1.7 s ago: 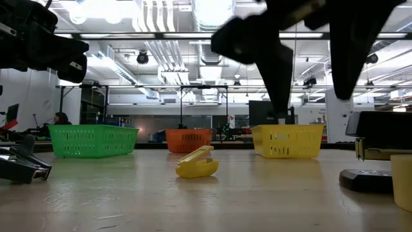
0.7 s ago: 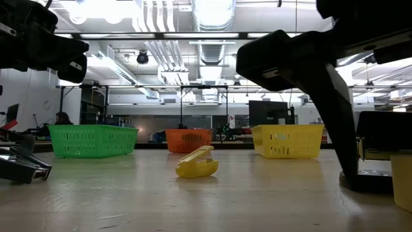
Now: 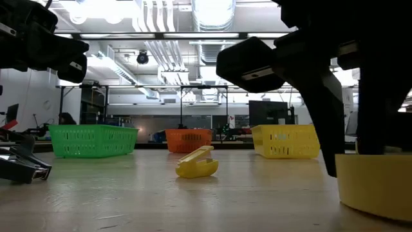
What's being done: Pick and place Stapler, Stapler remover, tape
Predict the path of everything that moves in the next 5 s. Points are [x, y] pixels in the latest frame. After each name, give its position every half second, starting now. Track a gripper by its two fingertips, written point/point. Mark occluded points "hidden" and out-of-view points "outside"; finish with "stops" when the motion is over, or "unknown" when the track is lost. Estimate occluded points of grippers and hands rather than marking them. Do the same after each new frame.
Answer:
yellow tape roll: [389, 188] [340, 110] [272, 46] [218, 41] [192, 65] [180, 71] [183, 95] [187, 120] [189, 127] [189, 131] hidden
robot's right gripper: [362, 174]/[348, 173] [293, 120]/[280, 121] [245, 56]/[237, 59] [201, 44]/[198, 46] [187, 63]/[185, 62] [177, 67]/[177, 67] [189, 102]/[190, 102] [188, 120]/[189, 119] [189, 126]/[190, 126] [190, 128]/[192, 127] [186, 122]/[190, 121]

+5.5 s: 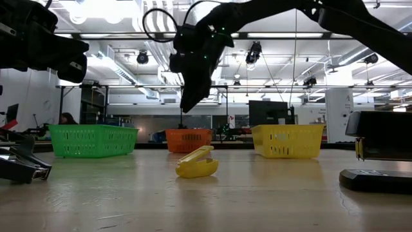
large black stapler: [388, 152] [388, 152] [388, 152] [388, 152] [388, 152] [388, 152] [388, 152] [389, 153] [356, 137] [298, 107] [229, 65]
robot's left gripper: [83, 57]/[81, 56] [83, 57]/[82, 56] [83, 57]/[82, 56] [83, 57]/[81, 56] [83, 57]/[82, 56] [83, 57]/[82, 56] [83, 57]/[82, 56] [84, 58]/[82, 57] [84, 58]/[82, 57] [84, 58]/[82, 57] outside
robot's right gripper: [182, 108]/[184, 112] [201, 85]/[198, 98] [234, 35]/[218, 58] [301, 45]/[279, 64] [402, 65]/[366, 87] outside/[397, 112] outside outside outside/[387, 149] [309, 106]/[292, 111] [232, 60]/[224, 70]

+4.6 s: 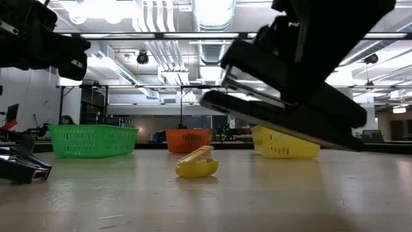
large black stapler: [286, 101] [214, 55] [180, 37] [193, 53] [199, 61] [197, 63] [192, 63] [191, 63] [190, 65] [190, 71] [183, 81]
robot's left gripper: [86, 53]/[84, 52] outside [114, 21]/[112, 20] [148, 21]/[138, 6] [178, 24]/[168, 10] [187, 41]/[180, 29] [188, 38]/[182, 28] [187, 37]/[182, 28] [187, 37]/[183, 29] [186, 42]/[181, 35] [184, 54]/[183, 48]
robot's right gripper: [297, 98]/[282, 105] [222, 55]/[216, 65] [186, 33]/[185, 42] [195, 52]/[196, 57] [204, 66]/[206, 70] [200, 67]/[203, 70] [194, 64]/[197, 68] [193, 63]/[196, 67] [193, 65]/[195, 69] [201, 63]/[204, 71] [226, 62]/[223, 71]

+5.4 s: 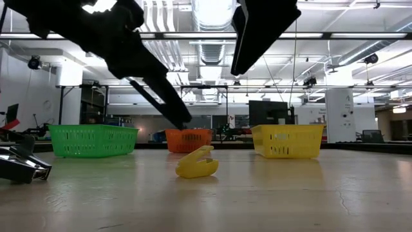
large black stapler: [160, 94] [139, 104] [118, 113] [106, 132] [104, 144] stops
green plastic basket: [93, 140] [93, 140] [93, 140] [99, 140] [103, 140] stops
black and chrome staple remover: [23, 162] [23, 162] [23, 162] [23, 162] [23, 162] [23, 162] [23, 162] [23, 162] [23, 162] [27, 161] [91, 120]
robot's left gripper: [162, 67]/[163, 65] [121, 56]/[126, 55] [109, 78]/[116, 77] [110, 98]/[119, 99] [113, 102]/[124, 103] [123, 85]/[131, 81] [99, 95]/[94, 88] [78, 103]/[64, 96] [65, 136]/[48, 132] [58, 146]/[50, 144] [104, 100]/[104, 100]
robot's right gripper: [240, 72]/[235, 74] [255, 94]/[248, 92] [251, 94]/[246, 92] [249, 93]/[244, 91] [245, 92]/[241, 91] [254, 103]/[248, 100] [251, 104]/[246, 101] [248, 102]/[244, 100] [249, 101]/[245, 99] [248, 104]/[244, 101] [241, 111]/[238, 109]

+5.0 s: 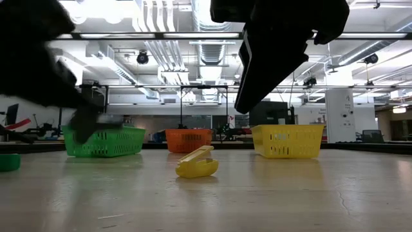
black and chrome staple remover: [91, 120] hidden hidden hidden hidden hidden hidden hidden hidden hidden [280, 134]
robot's left gripper: [104, 100]/[104, 100] outside outside outside outside outside outside outside outside outside outside
robot's right gripper: [241, 111]/[238, 109] [220, 96]/[216, 95] [215, 56]/[210, 60] outside outside outside outside outside [268, 78]/[268, 78] [291, 122]/[291, 122] [284, 124]/[285, 123]

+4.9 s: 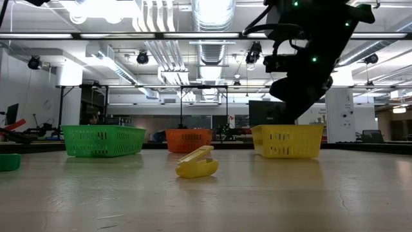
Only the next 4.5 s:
black and chrome staple remover: [281, 124] [280, 144] stops
small light teal stapler: hidden hidden hidden hidden hidden hidden hidden hidden [77, 94] [142, 19]
robot's left gripper: outside outside [136, 22]/[133, 17] [48, 89]/[44, 88] [12, 110]/[5, 108] outside outside outside [59, 96]/[59, 96] [140, 5]/[140, 5]
robot's right gripper: [286, 124]/[286, 124] [281, 120]/[285, 117] [277, 79]/[278, 79] [274, 68]/[275, 70] [272, 67]/[272, 68] [269, 65]/[270, 66] [271, 69]/[272, 70] [270, 68]/[271, 69] [271, 70]/[272, 71] [259, 60]/[260, 61]

